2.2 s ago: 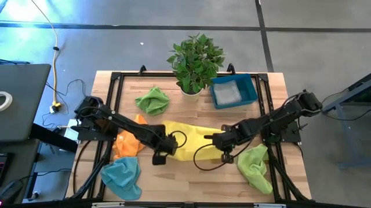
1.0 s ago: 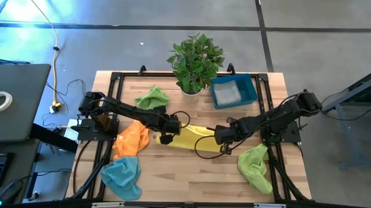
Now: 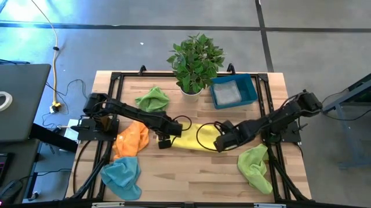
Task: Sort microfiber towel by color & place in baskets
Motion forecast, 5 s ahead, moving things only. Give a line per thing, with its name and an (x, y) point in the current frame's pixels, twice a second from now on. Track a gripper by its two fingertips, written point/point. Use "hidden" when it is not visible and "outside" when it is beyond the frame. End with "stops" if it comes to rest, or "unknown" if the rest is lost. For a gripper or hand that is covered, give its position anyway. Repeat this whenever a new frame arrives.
yellow microfiber towel: (192, 136) (192, 137) (191, 140) (190, 140) (190, 140) (190, 140) (189, 140) (191, 141) (202, 142) (212, 143) (206, 144)
robot's left gripper: (164, 129)/(165, 134) (164, 133)/(164, 138) (162, 143)/(163, 148) (166, 140)/(166, 145) (164, 139)/(165, 144) (165, 140)/(166, 144) (165, 139)/(166, 144) (164, 141)/(165, 146) (163, 142)/(165, 147) (160, 140)/(162, 145) (161, 138)/(162, 143)
robot's right gripper: (223, 142)/(227, 139) (223, 148)/(227, 146) (229, 140)/(234, 138) (220, 142)/(224, 140) (225, 138)/(229, 136) (219, 139)/(222, 137) (214, 140)/(215, 139) (215, 141)/(215, 141) (232, 138)/(232, 138) (234, 140)/(234, 140) (222, 142)/(222, 142)

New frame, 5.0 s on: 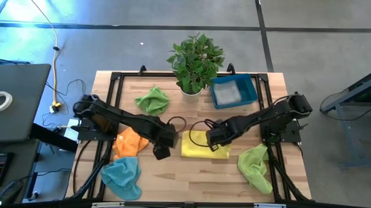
yellow microfiber towel: (206, 144) (202, 144) (198, 144) (196, 144) (195, 144) (195, 144) (195, 143) (194, 143) (195, 142) (205, 140) hidden
robot's left gripper: (161, 138)/(162, 143) (154, 124)/(155, 130) (147, 114)/(147, 120) (146, 113)/(146, 119) (146, 112)/(146, 118) (146, 112)/(146, 118) (146, 112)/(146, 118) (146, 112)/(146, 118) (146, 112)/(146, 118) (145, 111)/(145, 117) (146, 106)/(147, 113)
robot's right gripper: (222, 142)/(222, 142) (203, 142)/(203, 142) (191, 144)/(191, 144) (185, 143)/(188, 142) (189, 151)/(192, 146) (193, 159)/(194, 154) (193, 157)/(194, 152) (193, 152)/(194, 151) (195, 151)/(195, 151) (206, 136)/(206, 136) (233, 103)/(233, 103)

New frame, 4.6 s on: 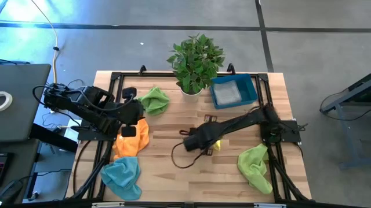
yellow microfiber towel: (208, 139) hidden hidden hidden (227, 84) (228, 88) (227, 92) stops
robot's left gripper: (145, 110)/(145, 117) (147, 103)/(148, 109) (153, 88)/(155, 93) (152, 84)/(155, 89) (152, 85)/(155, 89) (152, 85)/(155, 89) (152, 85)/(155, 89) (152, 86)/(156, 90) stops
robot's right gripper: (209, 132)/(209, 132) (236, 98)/(236, 98) (240, 74)/(240, 74) (236, 61)/(236, 61) (228, 80)/(228, 80) (228, 91)/(228, 91) (228, 98)/(228, 97) (236, 98)/(237, 93) (235, 98)/(237, 95) (242, 102)/(244, 98) (243, 97)/(245, 93)

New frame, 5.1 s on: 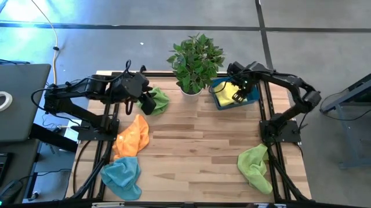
light green microfiber towel: (254, 168) (254, 168) (254, 168) (254, 168) (252, 168) (240, 165) (228, 157) (223, 154) (220, 152) (213, 146) (209, 144)
robot's left gripper: (153, 89)/(156, 93) (153, 89)/(156, 94) (154, 91)/(156, 96) (155, 97)/(157, 102) (156, 102)/(156, 107) (155, 107)/(156, 113) (155, 111)/(155, 117) (155, 115)/(155, 121) (153, 120)/(153, 126) (153, 122)/(152, 128) (155, 124)/(155, 130)
robot's right gripper: (243, 98)/(246, 95) (241, 120)/(245, 117) (244, 152)/(248, 150) (243, 171)/(248, 169) (237, 172)/(242, 170) (215, 165)/(219, 163) (203, 158)/(207, 155) (216, 169)/(220, 165) (216, 168)/(219, 165) (200, 160)/(203, 156) (228, 153)/(232, 150)

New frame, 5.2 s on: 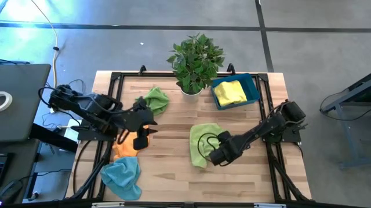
light green microfiber towel: (209, 144) (209, 144) (207, 145) (204, 146) (203, 149) (207, 162) (207, 173) (205, 175) (204, 176) (204, 173) (204, 170)
robot's left gripper: (157, 125)/(158, 131) (163, 131)/(163, 137) (165, 128)/(165, 134) (166, 124)/(166, 130) (169, 126)/(169, 132) (191, 141)/(189, 147) (209, 150)/(207, 157) (210, 152)/(207, 159) (205, 166)/(200, 172) stops
robot's right gripper: (227, 151)/(232, 149) (222, 146)/(227, 147) (226, 148)/(230, 149) (227, 148)/(227, 148) (219, 151)/(219, 151) (215, 154)/(215, 154) (218, 164)/(218, 164) (216, 171)/(216, 171) (204, 171)/(204, 171) (204, 163)/(204, 163) (208, 156)/(208, 156)

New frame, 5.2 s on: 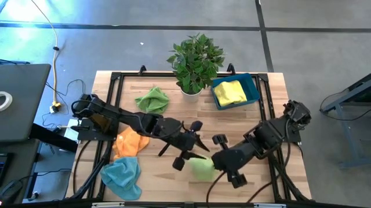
light green microfiber towel: (204, 169) (203, 173) (200, 174) (200, 174) (201, 173) (202, 171) (199, 166) (194, 147) (190, 125) (189, 121) (190, 128)
robot's left gripper: (209, 154)/(206, 161) (210, 161)/(206, 168) (205, 172)/(200, 177) (198, 172)/(194, 176) (195, 173)/(192, 177) (190, 167)/(189, 170) (183, 159)/(183, 159) (177, 139)/(177, 139) (173, 112)/(173, 112) (174, 109)/(174, 109) (172, 124)/(172, 124)
robot's right gripper: (214, 167)/(214, 167) (207, 167)/(207, 167) (209, 162)/(209, 162) (212, 159)/(212, 159) (213, 159)/(213, 159) (219, 157)/(219, 157) (220, 155)/(220, 155) (218, 146)/(218, 146) (212, 120)/(212, 120) (212, 117)/(212, 117) (215, 121)/(215, 121)

